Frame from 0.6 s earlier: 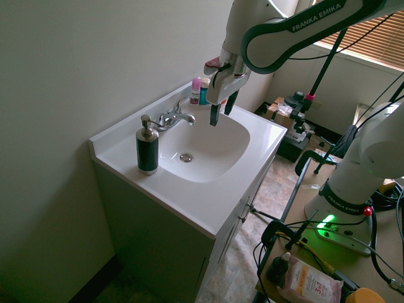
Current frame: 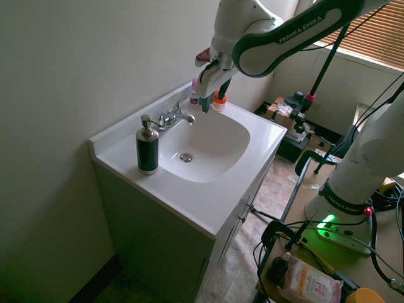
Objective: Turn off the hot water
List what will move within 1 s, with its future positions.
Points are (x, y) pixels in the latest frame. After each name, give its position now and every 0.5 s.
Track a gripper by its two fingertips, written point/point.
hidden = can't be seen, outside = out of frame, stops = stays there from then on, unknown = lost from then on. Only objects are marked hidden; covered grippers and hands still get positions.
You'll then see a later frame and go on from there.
Franka robot gripper: (206, 112)/(220, 99) (184, 115)/(198, 100) (171, 119)/(186, 104)

